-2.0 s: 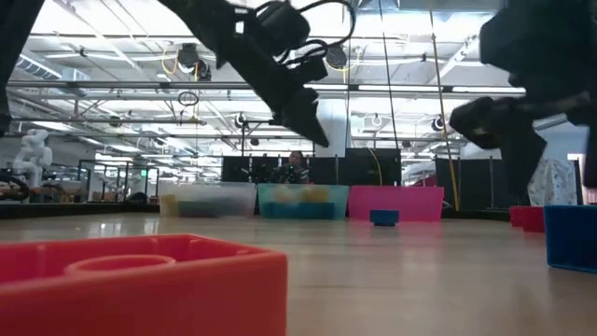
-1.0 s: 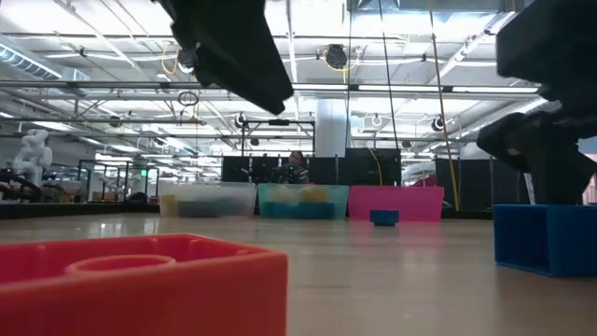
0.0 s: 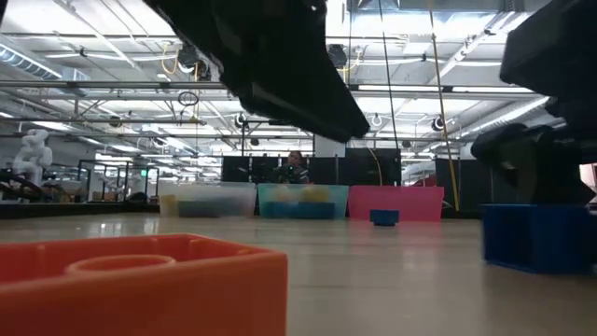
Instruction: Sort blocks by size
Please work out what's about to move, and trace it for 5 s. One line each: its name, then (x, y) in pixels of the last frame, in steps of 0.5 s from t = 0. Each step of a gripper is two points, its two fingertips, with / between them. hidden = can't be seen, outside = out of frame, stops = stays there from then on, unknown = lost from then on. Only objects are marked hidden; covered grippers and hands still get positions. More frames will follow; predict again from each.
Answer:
large blue block: (538, 239) (450, 209) (392, 174) (370, 155) (356, 143) (327, 136) (309, 169) (295, 195) stops
small blue block: (384, 217) (384, 217) (384, 217) (384, 217) (384, 217) (384, 217) (384, 217) (384, 217) (384, 217) (386, 217) (387, 204)
robot's left gripper: (351, 134)/(365, 128) (371, 135)/(395, 122) (355, 152)/(394, 141) (365, 153)/(384, 149) (346, 153)/(355, 152) (318, 134)/(326, 136) (293, 163)/(303, 163) (287, 162)/(305, 159) (284, 100)/(302, 97) (276, 98)/(296, 99) (267, 116)/(287, 116)
robot's right gripper: outside/(528, 255) (465, 231)/(451, 227) (411, 189)/(401, 187) (386, 170)/(378, 171) (397, 169)/(388, 166) (420, 159)/(420, 156) (428, 169)/(431, 159) (399, 175)/(410, 164) (374, 203)/(389, 199) (373, 226)/(388, 221) (380, 223)/(386, 221)

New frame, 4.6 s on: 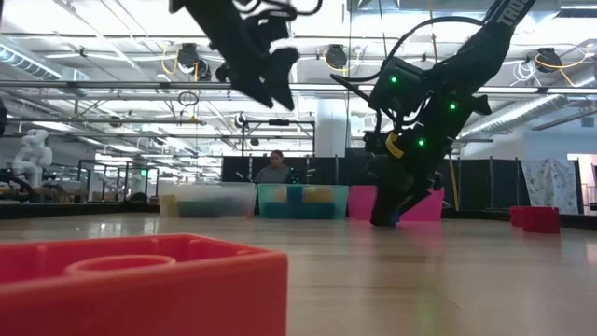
small blue block: (386, 217) (387, 201) (389, 185) hidden hidden hidden hidden hidden hidden hidden hidden
robot's left gripper: (273, 105)/(293, 107) (267, 113)/(286, 114) (278, 119)/(296, 119) (291, 142)/(304, 148) (290, 143)/(304, 148) (289, 144)/(303, 148) (286, 148)/(302, 151) (222, 176)/(228, 181) outside outside outside
robot's right gripper: (374, 226)/(388, 222) (379, 219)/(384, 217) (373, 173)/(380, 173) (394, 182)/(402, 181) (392, 182)/(403, 182) (380, 162)/(391, 162) (367, 128)/(374, 134) (375, 111)/(377, 117) (392, 131)/(393, 134) stops

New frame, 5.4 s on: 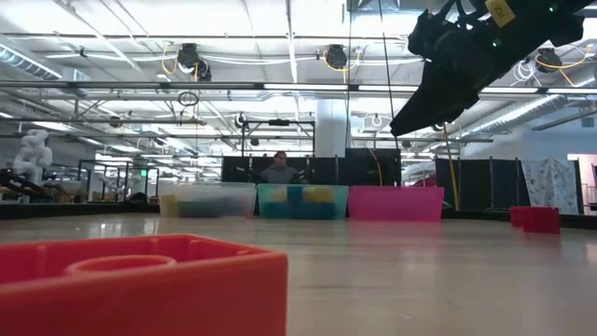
small blue block: hidden hidden hidden (157, 197) (292, 150) (334, 118) (333, 111) (332, 104) (349, 105) (360, 163) (376, 176)
robot's left gripper: outside outside outside (180, 211)/(183, 207) (309, 146)/(318, 133) (343, 131)/(350, 113) (343, 130)/(351, 110) (338, 114)/(346, 89) (328, 119)/(338, 83) (262, 142)/(275, 119) (131, 151)/(127, 137)
robot's right gripper: (391, 128)/(392, 133) (388, 124)/(389, 130) (344, 136)/(342, 135) (333, 153)/(331, 148) (334, 148)/(332, 135) (329, 135)/(334, 119) (327, 129)/(328, 119) (324, 120)/(327, 113) (337, 114)/(341, 108) (354, 166)/(359, 161) (375, 179)/(382, 177)

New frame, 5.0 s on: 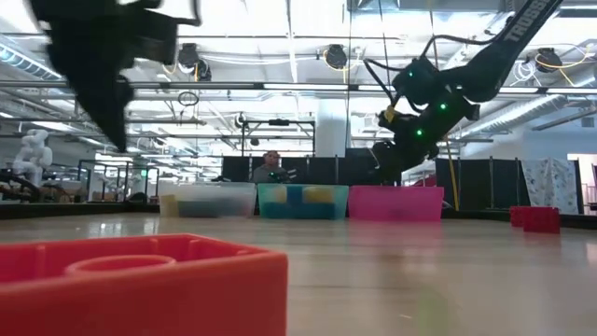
small blue block: (376, 176) (382, 199) (383, 213) stops
small blue block: hidden hidden hidden hidden hidden hidden (74, 133) (234, 113) (298, 99) (320, 95) (325, 91)
robot's left gripper: (131, 151)/(127, 137) (55, 151)/(32, 136) outside outside outside outside (70, 160)/(46, 161) (255, 131)/(255, 131) (305, 111)/(311, 106) (330, 108)/(336, 104) (334, 102)/(340, 97)
robot's right gripper: (375, 179)/(382, 177) (379, 183)/(391, 181) (358, 169)/(369, 171) (349, 126)/(358, 132) (349, 119)/(358, 125) (349, 120)/(358, 126) (356, 97)/(354, 108) (342, 79)/(331, 89) (332, 69)/(322, 78) (327, 82)/(319, 87) (322, 80)/(316, 87)

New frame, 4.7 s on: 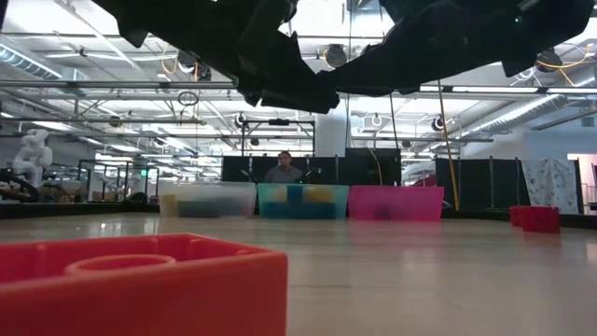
small blue block: (324, 92) (325, 89) (334, 102) (363, 139) (395, 177) (409, 205) (409, 212) stops
small red block: (524, 217) (524, 217) (524, 217) (524, 217) (524, 217) (524, 217) (524, 217) (524, 217) (523, 217) (504, 217) (437, 178)
robot's left gripper: (330, 107)/(337, 103) (334, 102)/(340, 97) (323, 122)/(337, 114) (311, 139)/(327, 134) (307, 151)/(323, 151) (306, 160)/(323, 161) (309, 156)/(327, 156) (314, 155)/(331, 154) (312, 157)/(328, 158) stops
robot's right gripper: (325, 80)/(319, 85) (321, 81)/(316, 86) (320, 89)/(319, 92) (357, 146)/(363, 144) (386, 173)/(394, 172) (402, 185)/(414, 181) (462, 166)/(473, 166) (506, 187)/(518, 184) (511, 213)/(527, 209) (503, 216)/(510, 214) (433, 176)/(439, 178)

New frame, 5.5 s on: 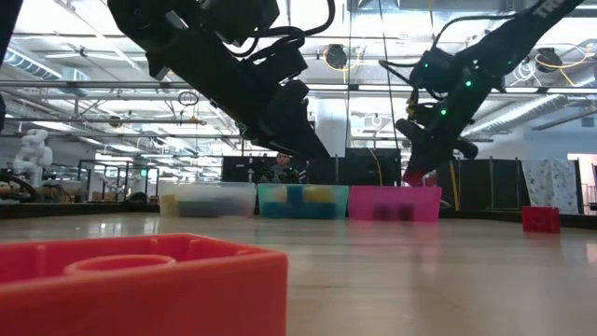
small red block: (413, 178) (406, 196) (403, 203) stops
small red block: (541, 219) (541, 219) (541, 219) (541, 219) (536, 219) (529, 219) (521, 218) (475, 197) (420, 171) (394, 168) (388, 178)
robot's left gripper: (313, 157)/(328, 158) (311, 158)/(326, 160) (311, 159)/(326, 160) (310, 159)/(326, 160) (309, 161)/(325, 162) (309, 161)/(325, 162) (309, 161)/(325, 162) (311, 159)/(327, 159) (357, 116)/(356, 109) (373, 117)/(368, 118) (372, 117)/(368, 118)
robot's right gripper: (408, 176)/(415, 178) (403, 173)/(415, 175) (452, 176)/(464, 177) (500, 182)/(509, 185) (523, 190)/(532, 190) (540, 214)/(548, 210) (529, 223)/(532, 221) (437, 170)/(441, 169) (396, 151)/(400, 151) (388, 179)/(392, 178) (385, 178)/(390, 178)

